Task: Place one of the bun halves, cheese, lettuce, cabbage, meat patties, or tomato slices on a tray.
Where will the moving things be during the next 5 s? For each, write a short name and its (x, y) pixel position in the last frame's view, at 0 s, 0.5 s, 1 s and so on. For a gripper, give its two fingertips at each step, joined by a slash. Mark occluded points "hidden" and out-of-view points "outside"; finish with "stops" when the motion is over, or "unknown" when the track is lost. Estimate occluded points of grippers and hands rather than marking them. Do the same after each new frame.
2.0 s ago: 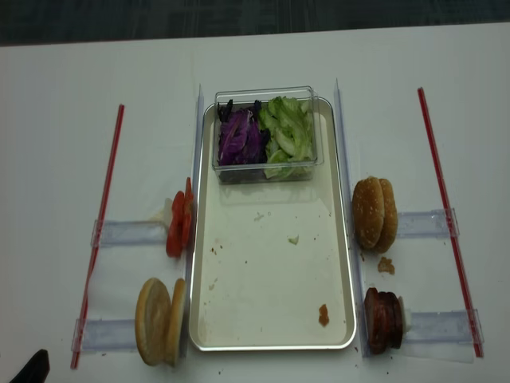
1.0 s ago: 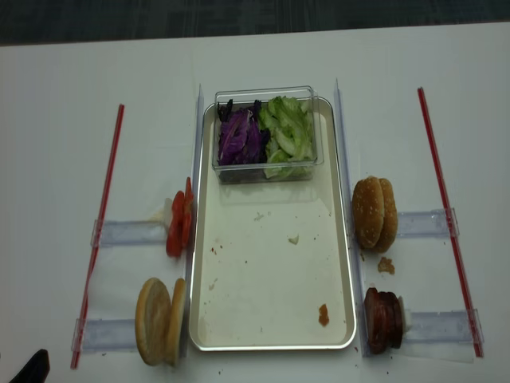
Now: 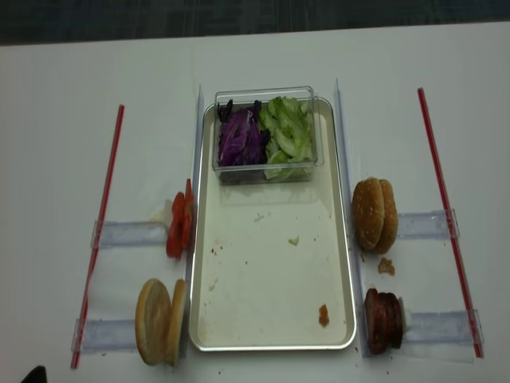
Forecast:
black robot gripper: (41, 367)/(0, 367) (49, 342)/(2, 338) (61, 323)/(19, 323) (75, 304)/(39, 310) (86, 290)/(54, 300) (104, 304)/(72, 314) (131, 320)/(100, 329) (163, 333)/(135, 335) (182, 336)/(153, 332) (191, 335)/(158, 329) (197, 335)/(161, 329)

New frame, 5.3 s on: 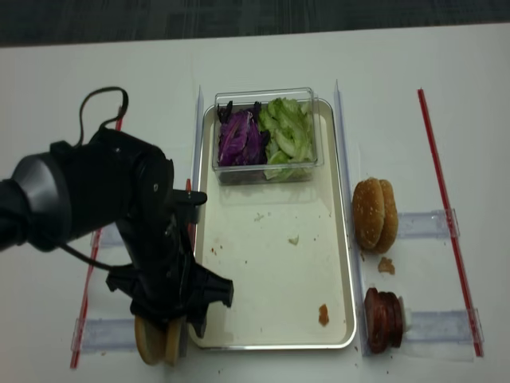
plain bun half: (175, 322) (170, 325) (167, 328) (170, 313) (175, 297) (194, 282) (225, 280) (246, 264) (261, 253) stops
black robot gripper: (200, 335)/(163, 329) (181, 335)/(157, 329) (172, 335)/(155, 329) (174, 319)/(158, 312) (178, 303)/(163, 295) (198, 290)/(183, 283) (229, 287)/(215, 281) (249, 271)/(235, 267) (264, 260)/(250, 260) stops

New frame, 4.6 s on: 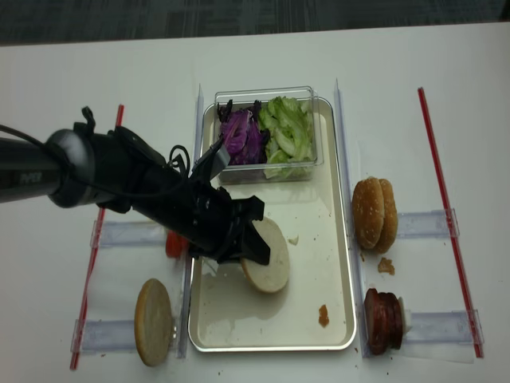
plain bun half: (265, 254) (265, 252) (266, 250) (266, 254) (267, 259) (273, 260) (279, 264) (281, 271) stops
black robot gripper: (267, 262)/(253, 262) (268, 259)/(253, 260) (269, 257)/(254, 258) (269, 260)/(254, 262) (270, 265)/(255, 266) (271, 259)/(255, 264) (270, 256)/(253, 264) (251, 264)/(233, 269) (223, 241)/(202, 242) (190, 218)/(165, 217) (155, 196)/(127, 194)

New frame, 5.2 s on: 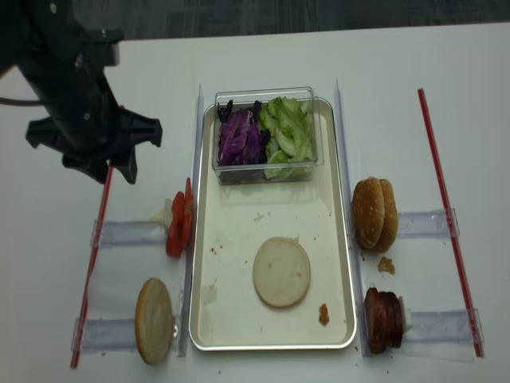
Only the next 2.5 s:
black robot gripper: (132, 182)/(104, 182) (96, 182)/(65, 183) (68, 233)/(42, 224) (42, 329)/(32, 297) (29, 346)/(15, 331) (21, 343)/(0, 351)

